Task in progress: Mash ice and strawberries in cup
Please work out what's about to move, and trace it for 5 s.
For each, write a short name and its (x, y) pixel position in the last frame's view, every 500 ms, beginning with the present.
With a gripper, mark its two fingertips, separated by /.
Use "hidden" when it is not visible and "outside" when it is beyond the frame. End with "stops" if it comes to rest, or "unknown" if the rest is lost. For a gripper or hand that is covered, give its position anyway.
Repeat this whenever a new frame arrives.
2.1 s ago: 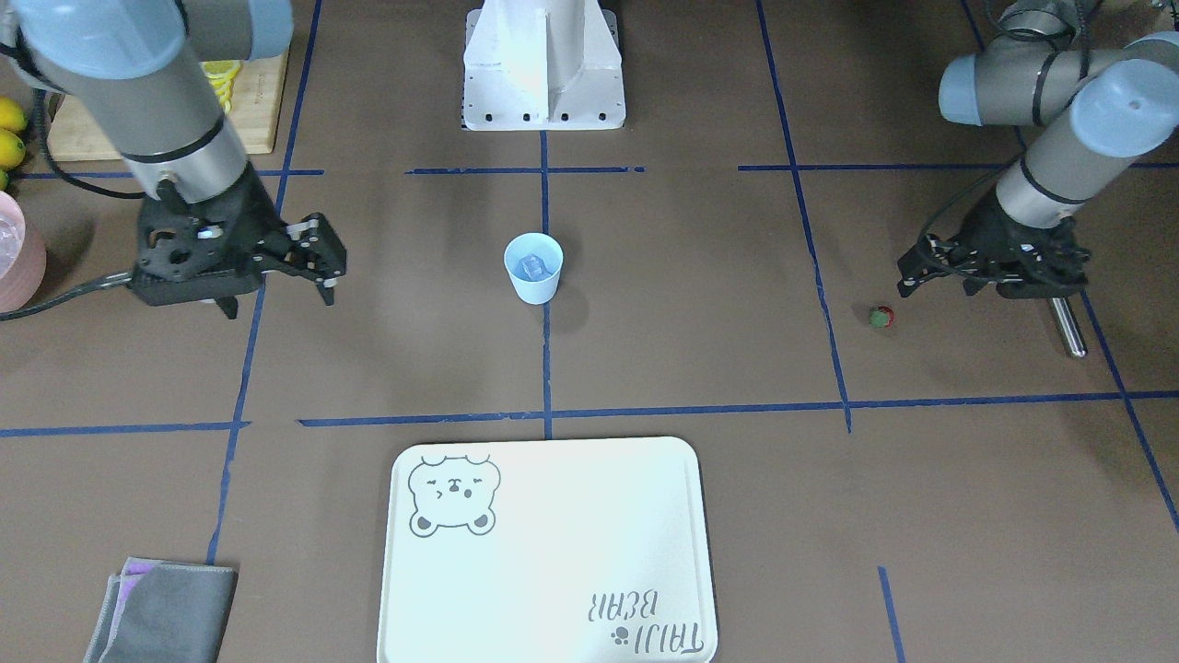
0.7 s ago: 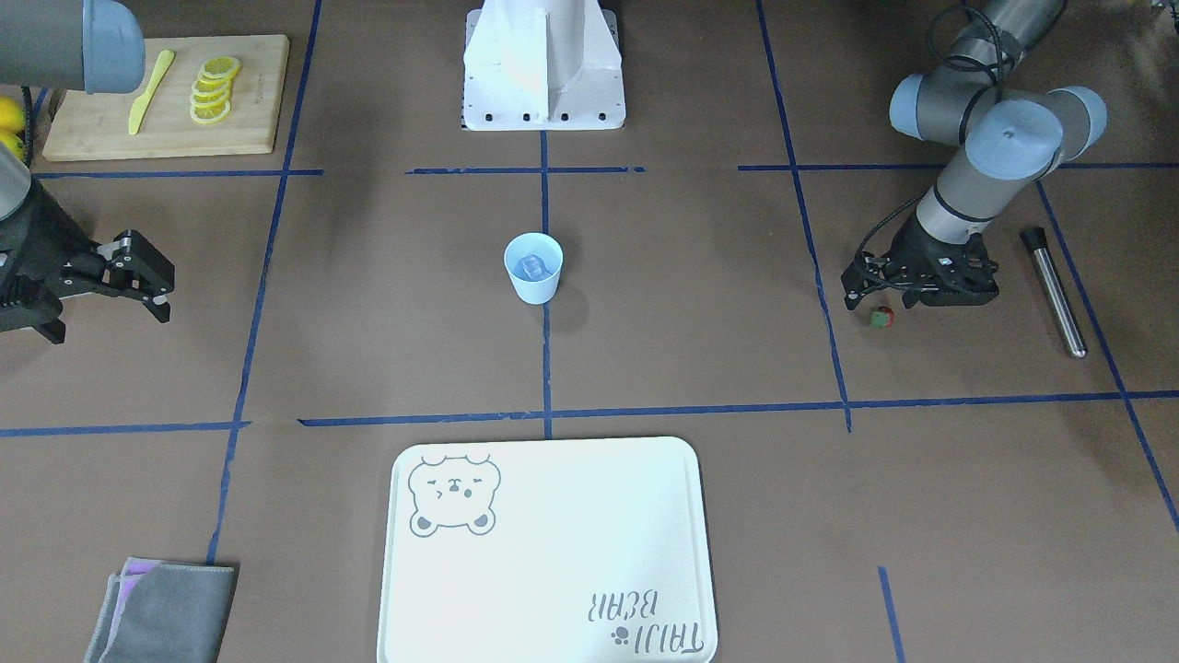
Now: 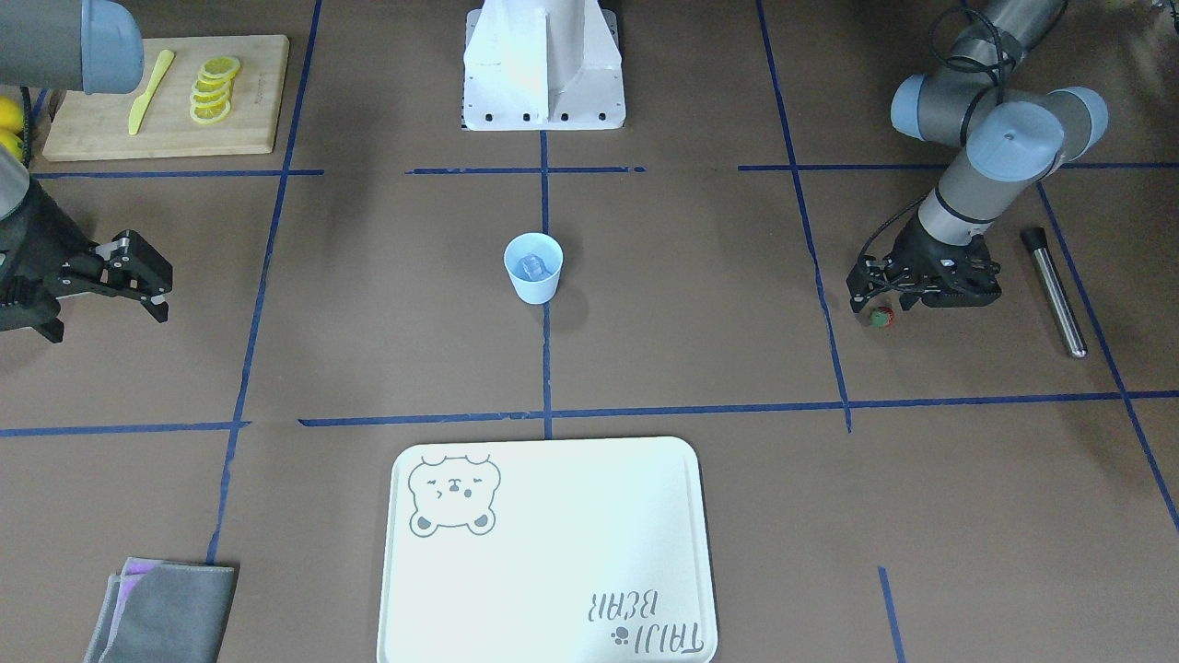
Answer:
red strawberry: (881, 317) (881, 317) (881, 317) (881, 317) (883, 317) (885, 316) (890, 315) (815, 299) (686, 273) (587, 252) (554, 251)
robot's left gripper: (899, 305)/(853, 306) (897, 308)/(853, 309) (900, 312)/(857, 314) (900, 314)/(858, 315) (896, 315)/(861, 316) (889, 316)/(868, 317) (905, 317)/(885, 319) (853, 314)/(830, 317) (718, 281)/(694, 283) (612, 247)/(587, 247) (563, 252)/(538, 252)
robot's right gripper: (161, 317)/(64, 335) (160, 317)/(63, 335) (160, 317)/(63, 334) (160, 317)/(63, 334) (160, 317)/(63, 335) (160, 318)/(63, 335) (153, 315)/(56, 332) (91, 310)/outside (20, 302)/outside (13, 299)/outside (3, 297)/outside

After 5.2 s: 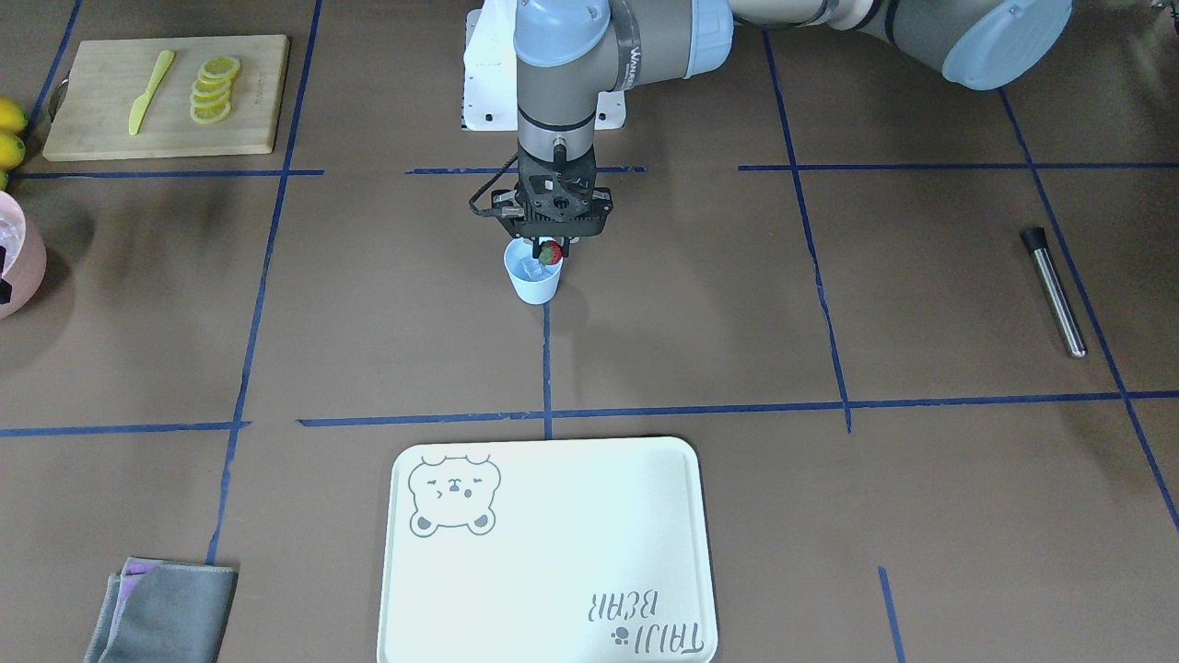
robot's left gripper: (560, 252)/(536, 252) (556, 247)/(532, 247) (554, 239)/(523, 239) (563, 242)/(527, 242) (662, 270)/(594, 270) (826, 304)/(751, 302) (1019, 318)/(939, 313) (1152, 341)/(1073, 334) (1170, 356)/(1099, 350) (1164, 336)/(1100, 339) (1124, 334)/(1065, 338)
robot's right gripper: (2, 296)/outside (0, 295)/outside outside outside outside outside outside outside stops

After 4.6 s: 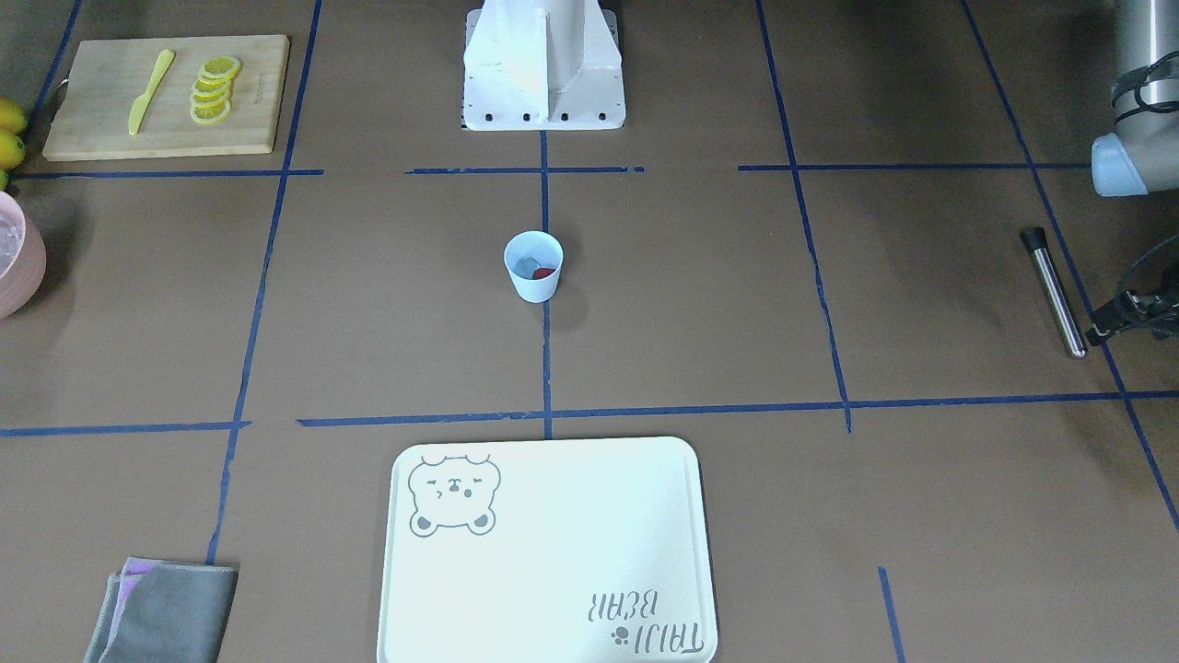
robot's left gripper: (1157, 336)/(1095, 340) (1118, 333)/(1059, 336) (1105, 319)/(1048, 322) (1091, 320)/(1041, 322) (1083, 322)/(1042, 324) (1081, 322)/(1044, 324) (1081, 322)/(1045, 323) (1080, 321)/(1048, 323) (1077, 322)/(1050, 323) (1070, 323)/(1053, 324) (1056, 328)/(1038, 327)

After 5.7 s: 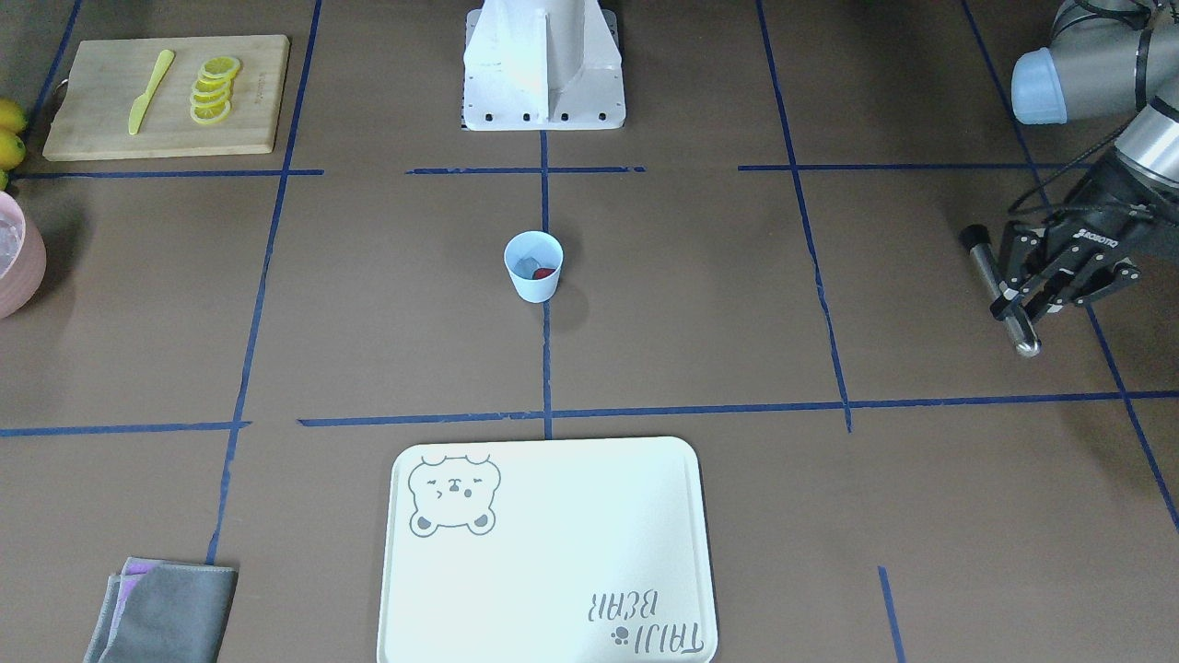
steel muddler with black tip: (1000, 289) (879, 255) (758, 220) (664, 203) (599, 204) (573, 213) (557, 223) (551, 225) (543, 228) (534, 234) (534, 237)
robot's left gripper: (1013, 325)/(990, 318) (956, 294)/(931, 281) (845, 254)/(821, 236) (657, 211)/(637, 190) (594, 209)/(575, 188) (577, 229)/(560, 209) (563, 230)/(546, 211) (555, 229)/(538, 211) (550, 234)/(534, 217) (539, 240)/(523, 223) (543, 247)/(527, 230)

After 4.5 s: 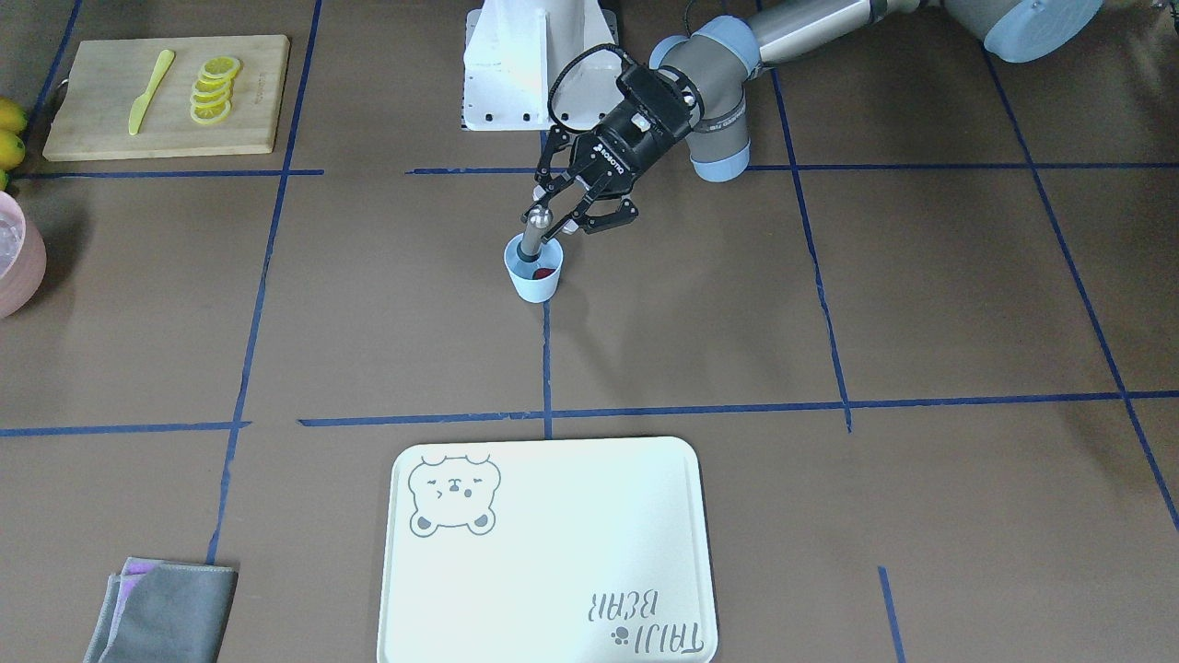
steel muddler with black tip: (534, 234) (534, 237) (529, 223) (523, 206) (577, 224) (662, 258) (747, 286) (838, 276) (929, 267) (984, 253) (1020, 236)
robot's left gripper: (540, 240)/(523, 222) (542, 245)/(526, 229) (546, 254)/(530, 238) (536, 237)/(520, 220) (529, 169)/(511, 149) (590, 198)/(569, 178) (739, 308)/(715, 294) (874, 329)/(851, 321) (949, 305)/(929, 300) (1011, 293)/(990, 291) (1044, 271)/(1023, 272)

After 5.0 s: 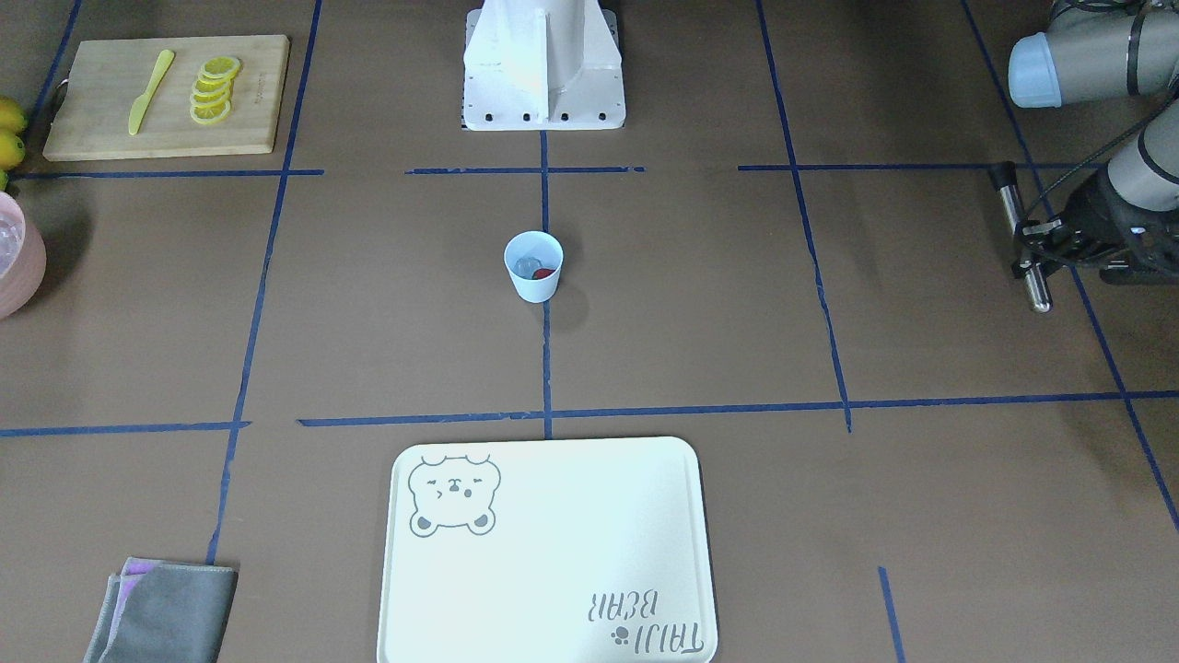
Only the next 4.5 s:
steel muddler with black tip: (1021, 236) (1038, 253) (1056, 270) (1070, 284) (1070, 287) stops
robot's left gripper: (1044, 271)/(1024, 272) (1073, 285)/(1054, 286) (1079, 315)/(1059, 316) (1084, 318)/(1065, 318) (1090, 317)/(1071, 317) (1094, 317)/(1075, 317) (1096, 317)/(1074, 317) (1125, 316)/(1062, 316) outside/(1125, 313) outside/(1152, 300)

